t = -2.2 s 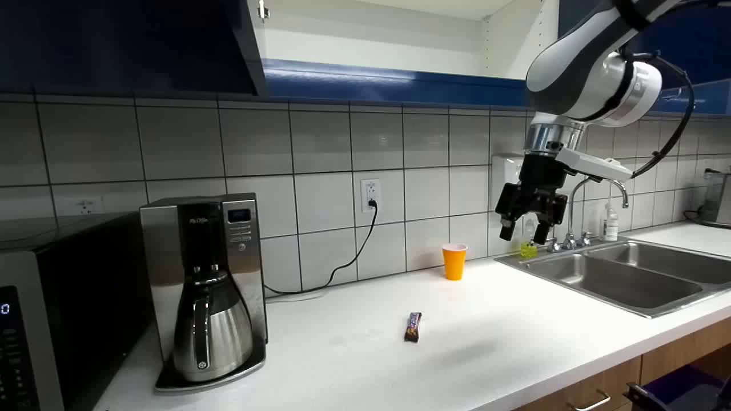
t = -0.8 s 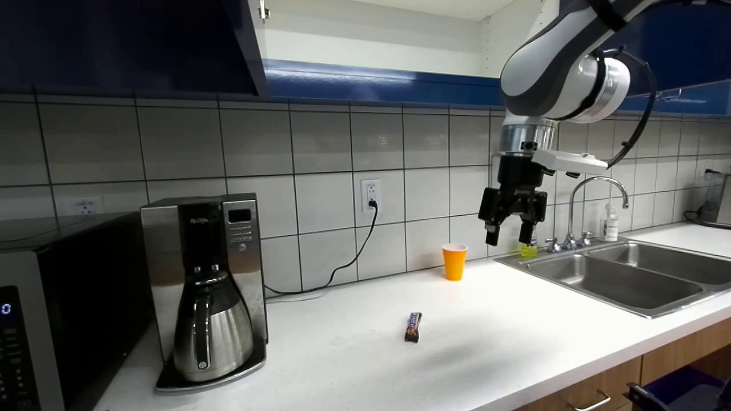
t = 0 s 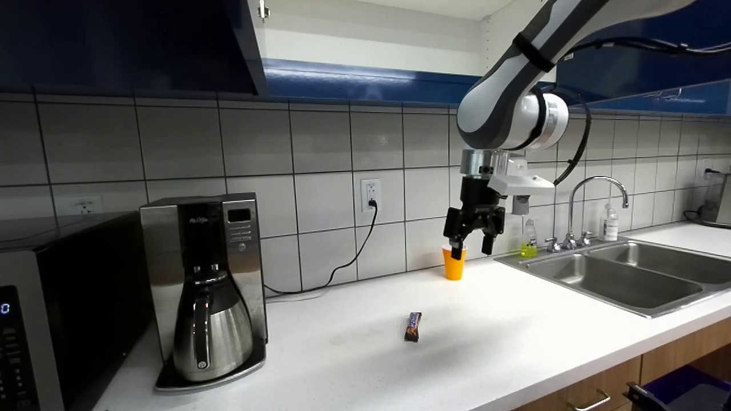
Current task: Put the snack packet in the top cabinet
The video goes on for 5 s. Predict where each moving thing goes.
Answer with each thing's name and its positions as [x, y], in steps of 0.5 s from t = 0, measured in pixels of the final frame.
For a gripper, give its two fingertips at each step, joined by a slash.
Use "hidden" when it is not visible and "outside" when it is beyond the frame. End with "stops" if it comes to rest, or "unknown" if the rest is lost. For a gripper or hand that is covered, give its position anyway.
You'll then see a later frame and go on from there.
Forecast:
gripper: [484, 253]/[458, 259] [477, 270]/[451, 278] [474, 297]/[449, 306] [456, 300]/[432, 309] [437, 301]/[414, 310] [430, 304]/[406, 314] [427, 307]/[404, 317] [426, 307]/[402, 316] [426, 307]/[402, 317] [429, 312]/[401, 319] [432, 310]/[399, 312]

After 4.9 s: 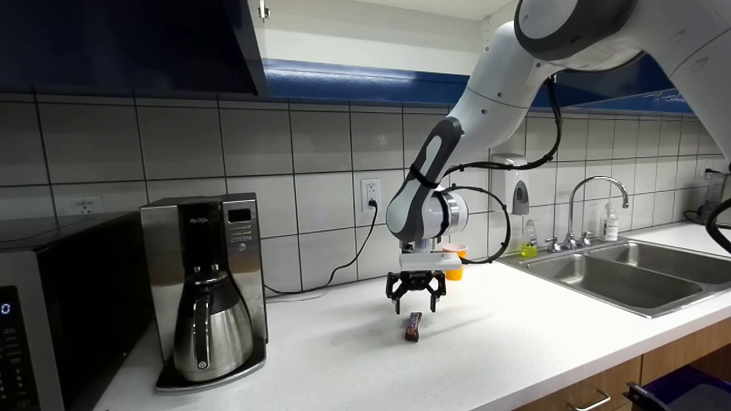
gripper: [431, 310]/[399, 313] [431, 312]/[398, 313] [430, 317]/[397, 317] [429, 320]/[396, 319] [430, 321]/[397, 321] [430, 321]/[397, 321] [429, 322]/[396, 322] [422, 327]/[403, 328] [414, 326]/[406, 326] [407, 325]/[400, 327] [410, 319]/[403, 320]

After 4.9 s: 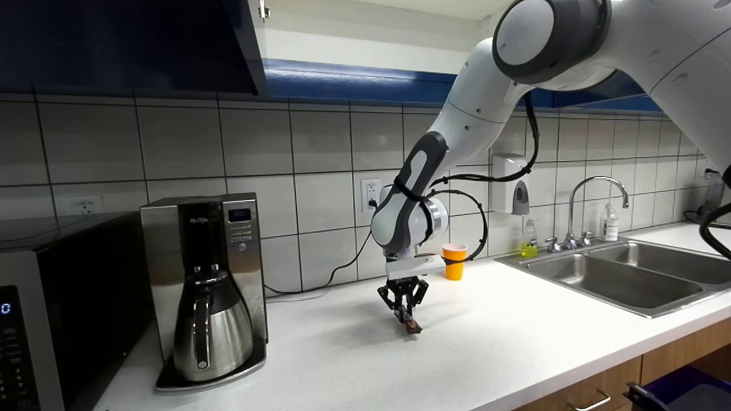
purple-brown snack packet: [408, 321] [412, 317] [423, 315] [438, 302] [444, 272] [443, 239] [441, 208] [441, 177] [440, 151] [439, 126] [441, 101]
gripper: [409, 319]/[402, 321] [413, 315]/[405, 317] [422, 315]/[415, 317] [437, 300]/[430, 302] [445, 267]/[437, 269] [444, 236]/[436, 237] [441, 205]/[433, 206] [440, 173]/[432, 173] [442, 149]/[434, 149] [438, 125]/[430, 124] [443, 101]/[435, 100]

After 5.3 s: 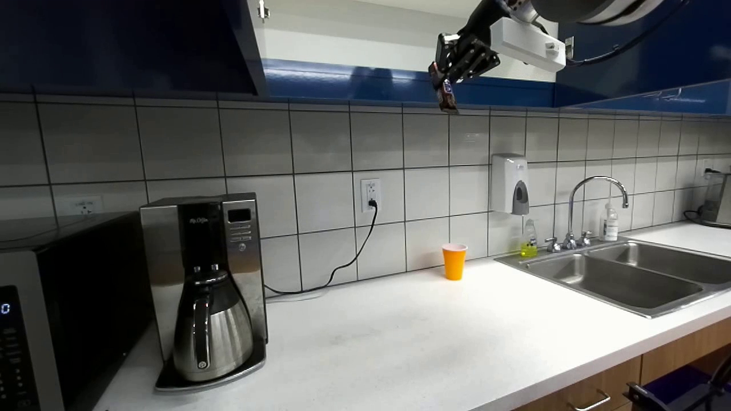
purple-brown snack packet: [442, 88] [440, 63] [439, 45] [430, 40] [422, 36] [418, 29] [411, 37] [405, 45] [398, 54] [394, 62] [395, 65]
gripper: [443, 87]/[435, 86] [441, 63]/[433, 61] [439, 45]/[431, 42] [434, 41]/[426, 39] [423, 39]/[415, 36] [419, 30]/[412, 27] [415, 37]/[407, 34] [407, 46]/[400, 44] [401, 56]/[393, 54] [395, 66]/[388, 64] [399, 73]/[381, 68]

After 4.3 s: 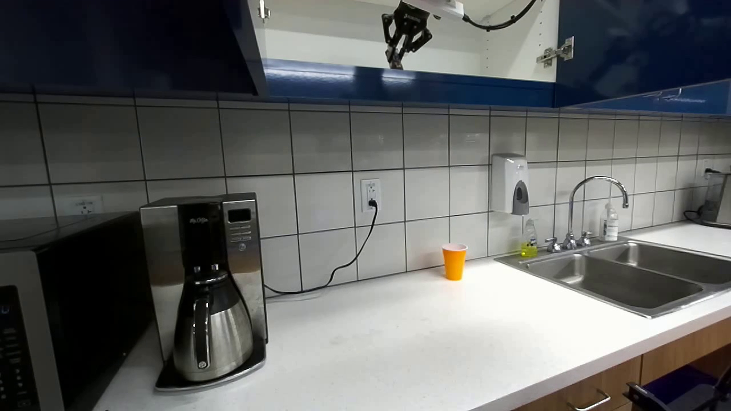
gripper: [397, 63]/[390, 61] [396, 71]/[383, 67] [406, 71]/[378, 63] [412, 65]/[383, 56] [419, 62]/[389, 51] [429, 53]/[398, 41] [452, 66]/[417, 57] [471, 102]/[438, 99] [458, 159]/[437, 165] [441, 224]/[418, 233] [457, 271]/[431, 277]

